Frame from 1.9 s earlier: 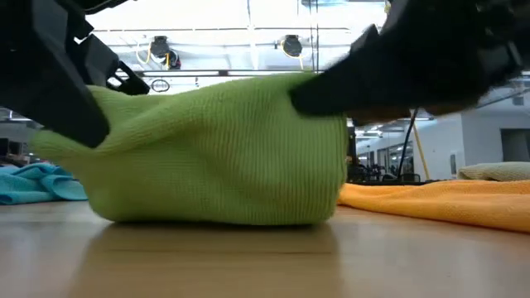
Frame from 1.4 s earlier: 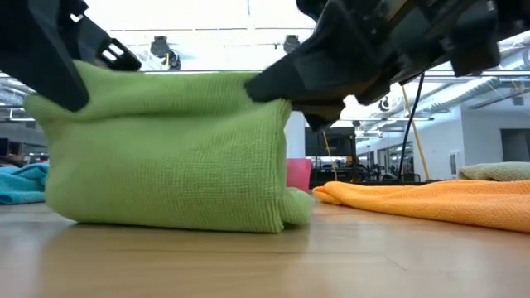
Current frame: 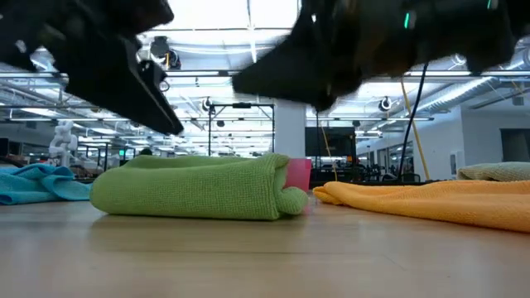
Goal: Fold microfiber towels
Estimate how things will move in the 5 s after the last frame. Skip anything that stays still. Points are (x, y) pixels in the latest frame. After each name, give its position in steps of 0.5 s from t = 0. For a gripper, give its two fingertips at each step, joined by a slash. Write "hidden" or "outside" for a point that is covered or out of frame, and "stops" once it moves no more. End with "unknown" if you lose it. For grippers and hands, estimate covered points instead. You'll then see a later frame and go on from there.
green microfiber towel: (199, 188) (199, 191) (199, 193) (197, 192) (206, 185) (218, 177) (230, 155) (241, 116) (244, 136) (244, 153) (246, 160)
robot's left gripper: (180, 133)/(171, 132) (175, 190)/(172, 192) (181, 100)/(171, 95) (184, 143)/(152, 152) (207, 206)/(192, 223) (218, 195)/(216, 197) (230, 130)/(229, 131) (241, 98)/(241, 98) (245, 119)/(245, 120) (246, 145)/(247, 148) (250, 143)/(255, 148)
robot's right gripper: (231, 82)/(236, 91) (235, 201)/(236, 201) (229, 181)/(229, 181) (279, 149)/(275, 149) (296, 159)/(288, 151) (275, 149)/(273, 140) (268, 121)/(276, 102) (311, 76)/(318, 64) (339, 76)/(344, 67) (343, 89)/(349, 78) (332, 88)/(337, 82)

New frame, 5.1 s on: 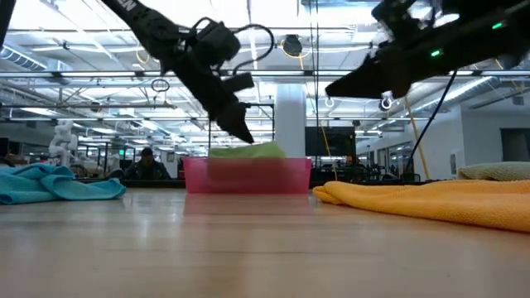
robot's left gripper: (246, 136)/(251, 142) (209, 101)/(214, 101) (205, 99)/(209, 98) (221, 106)/(225, 105) (225, 156)/(228, 157) (227, 155)/(230, 155) (228, 155)/(231, 156) (227, 167)/(230, 168) (214, 127)/(217, 127) (156, 127)/(157, 128) (87, 174)/(83, 181)
robot's right gripper: (324, 92)/(329, 89) (280, 100)/(281, 101) (252, 143)/(252, 143) (265, 153)/(265, 153) (269, 167)/(269, 167) (270, 167)/(270, 167) (262, 151)/(262, 151) (261, 167)/(261, 167) (268, 134)/(268, 134) (304, 96)/(304, 96) (342, 93)/(342, 93)

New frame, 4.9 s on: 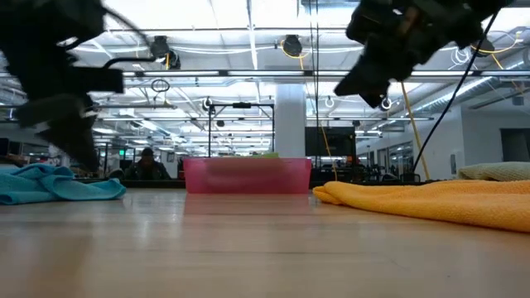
teal microfiber towel: (46, 185) (51, 186) (51, 186) (51, 186) (72, 180) (104, 167) (120, 151) (122, 148) (134, 152) (158, 166) (159, 166)
robot's left gripper: (99, 166)/(97, 170) (103, 192)/(99, 198) (141, 168)/(144, 171) (143, 197)/(148, 201) (157, 171)/(157, 171) (194, 58)/(194, 58) (194, 9)/(194, 9) outside outside (187, 92)/(182, 91) (168, 61)/(152, 49)
robot's right gripper: (336, 89)/(336, 89) (342, 90)/(342, 90) (342, 92)/(342, 92) (342, 91)/(342, 91) (348, 86)/(348, 86) (346, 65)/(346, 65) (216, 23)/(226, 49) (195, 95)/(206, 105) (222, 116)/(222, 116) (257, 124)/(257, 124) (259, 113)/(259, 113)

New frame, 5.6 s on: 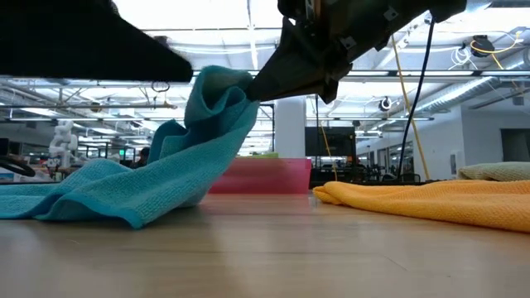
teal microfiber towel: (161, 166) (161, 167) (163, 163) (167, 182) (170, 195) (170, 196) (171, 179) (233, 143) (324, 127) (314, 130) (301, 131)
robot's left gripper: (195, 72)/(194, 67) (224, 83)/(240, 79) (184, 43)/(184, 42) (178, 53)/(177, 52) (142, 90)/(135, 83) (152, 80)/(147, 71) (161, 78)/(157, 69) (188, 84)/(188, 79) (246, 49)/(250, 43) (258, 137)/(274, 131) (241, 144)/(260, 130)
robot's right gripper: (248, 97)/(248, 98) (245, 96)/(245, 97) (243, 87)/(243, 88) (250, 89)/(253, 97) (299, 92)/(285, 97) (283, 157)/(266, 143) (245, 143)/(245, 142) outside outside outside (295, 22)/(295, 22)

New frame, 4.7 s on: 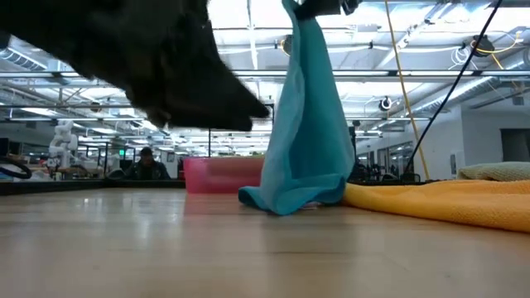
teal microfiber towel: (306, 132) (298, 130) (290, 123) (282, 116) (257, 105) (207, 89) (190, 136) (217, 168) (202, 172) (188, 176) (180, 182)
robot's left gripper: (252, 126)/(266, 114) (259, 148)/(280, 139) (285, 173)/(295, 200) (272, 146)/(273, 148) outside outside (139, 30)/(139, 29) (156, 97)/(156, 97) (158, 103)/(158, 103) (154, 115)/(156, 117) (133, 136)/(133, 138)
robot's right gripper: (294, 15)/(294, 15) (296, 24)/(296, 24) (296, 26)/(296, 26) (301, 37)/(301, 37) outside outside (311, 22)/(311, 22) (319, 102)/(319, 102) (307, 113)/(309, 114) (318, 145)/(321, 145) (336, 165)/(332, 165)

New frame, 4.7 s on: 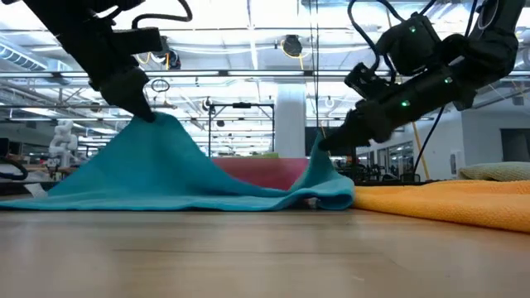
teal microfiber towel: (182, 178) (178, 185) (178, 186) (178, 186) (186, 189) (194, 192) (199, 194) stops
robot's left gripper: (152, 119)/(153, 121) (129, 137)/(128, 139) (132, 136)/(131, 138) (132, 135)/(132, 137) (119, 140)/(118, 143) (90, 136)/(88, 150) (101, 158)/(97, 165) (102, 177)/(101, 185) (87, 177)/(84, 184) (129, 167)/(128, 174) (137, 181)/(137, 183)
robot's right gripper: (318, 147)/(320, 146) (335, 157)/(331, 157) (335, 158)/(332, 156) (355, 172)/(346, 160) (332, 159)/(331, 158) (329, 156)/(329, 156) stops

